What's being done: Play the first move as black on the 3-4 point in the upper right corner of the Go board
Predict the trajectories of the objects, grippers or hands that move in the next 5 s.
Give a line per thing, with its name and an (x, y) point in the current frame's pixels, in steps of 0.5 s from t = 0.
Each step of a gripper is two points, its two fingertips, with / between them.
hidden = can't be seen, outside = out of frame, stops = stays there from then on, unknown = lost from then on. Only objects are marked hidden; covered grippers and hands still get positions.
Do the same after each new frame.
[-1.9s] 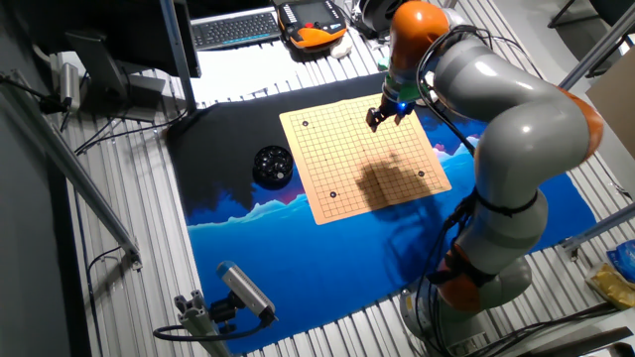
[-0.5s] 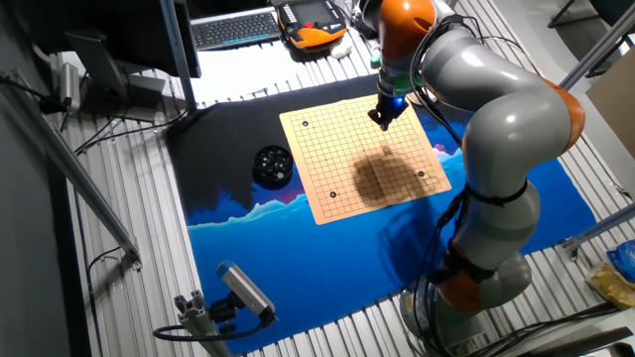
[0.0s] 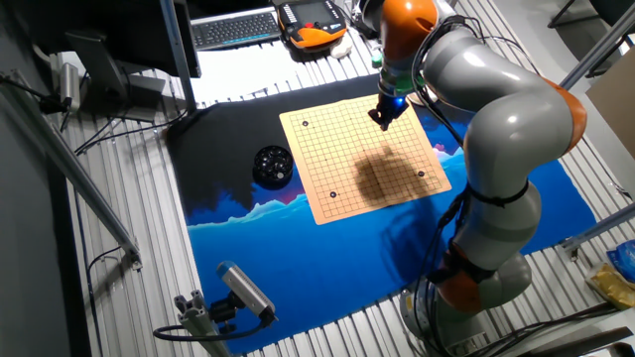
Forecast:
gripper: (382, 128)/(382, 128) (381, 128)/(381, 128) (381, 128)/(381, 128) (381, 128)/(381, 128) (372, 130)/(372, 130) (358, 142)/(358, 142) (346, 145)/(346, 145) (345, 145)/(345, 145) (342, 143)/(342, 143) (322, 135)/(325, 135) (300, 141)/(309, 142)

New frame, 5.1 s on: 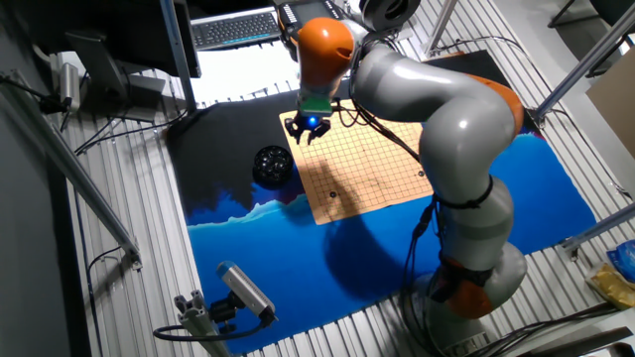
gripper: (299, 141)/(308, 142) (292, 140)/(301, 141) (284, 145)/(293, 146) (279, 150)/(288, 152) (279, 150)/(288, 151) (279, 149)/(288, 151) (280, 152)/(288, 155) (279, 156)/(287, 158) stops

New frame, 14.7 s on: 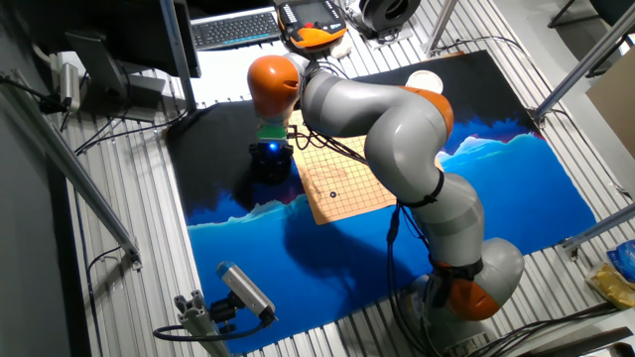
black Go stone: (273, 164) (272, 165) (272, 167) (272, 167) (273, 165) (280, 156) (287, 148) (296, 144) stops
gripper: (266, 165)/(275, 165) (267, 167)/(276, 168) (269, 168)/(273, 168) (269, 167)/(272, 167) (271, 166)/(272, 166) (275, 160)/(277, 160) (285, 150)/(287, 150) (294, 144)/(296, 143) stops

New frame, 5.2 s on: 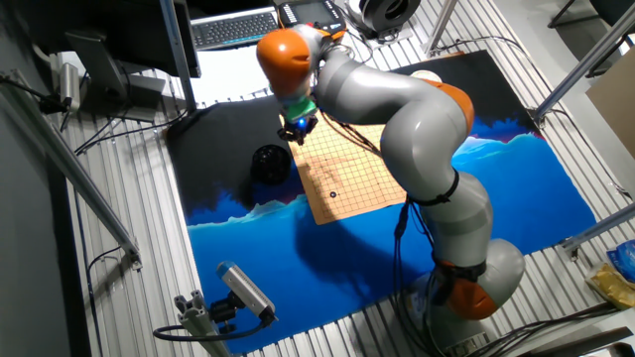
black Go stone: (301, 143) (300, 143) (300, 143) (300, 143) (300, 143) (302, 143) (311, 142) (319, 142) (319, 142) (319, 142) (325, 148)
gripper: (299, 142)/(300, 141) (298, 142)/(300, 142) (298, 142)/(299, 142) (298, 142)/(299, 142) (298, 142)/(299, 142) (298, 142)/(299, 142) (310, 141)/(311, 140) (317, 141)/(318, 141) (317, 141)/(318, 141) (317, 141)/(318, 141) (327, 145)/(329, 145)

